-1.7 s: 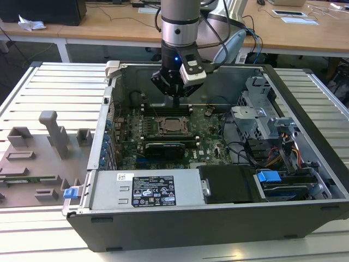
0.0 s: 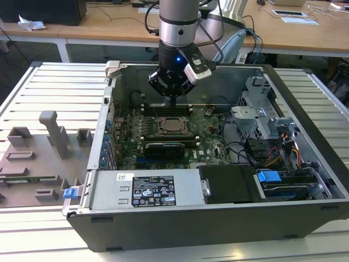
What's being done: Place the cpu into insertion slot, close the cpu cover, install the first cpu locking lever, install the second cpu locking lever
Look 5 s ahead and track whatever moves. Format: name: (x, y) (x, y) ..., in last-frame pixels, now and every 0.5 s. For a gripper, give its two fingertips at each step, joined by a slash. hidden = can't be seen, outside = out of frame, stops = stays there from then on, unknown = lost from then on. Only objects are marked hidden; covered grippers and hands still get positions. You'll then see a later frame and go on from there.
metal cpu locking lever: (154, 109) (154, 109) (154, 109) (154, 109) (154, 109) (154, 109) (155, 108) (159, 109) (166, 111) (170, 112) (170, 112)
gripper: (171, 107)/(171, 107) (164, 107)/(164, 107) (153, 106)/(153, 106) (146, 106)/(146, 106) (145, 103)/(145, 103) (146, 103)/(146, 103) (149, 103)/(149, 103) (153, 103)/(152, 103) (159, 103)/(159, 103) stops

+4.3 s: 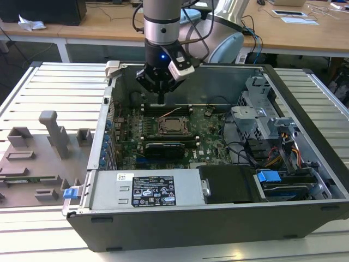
gripper: (161, 103)/(161, 103) (161, 104)/(161, 104) (162, 106)/(161, 106) (162, 110)/(162, 110) (163, 113)/(162, 113) (163, 113)/(163, 113) (165, 113)/(165, 113) (170, 113)/(169, 113) (172, 114)/(172, 114) (175, 115)/(175, 115) (176, 115)/(176, 115)

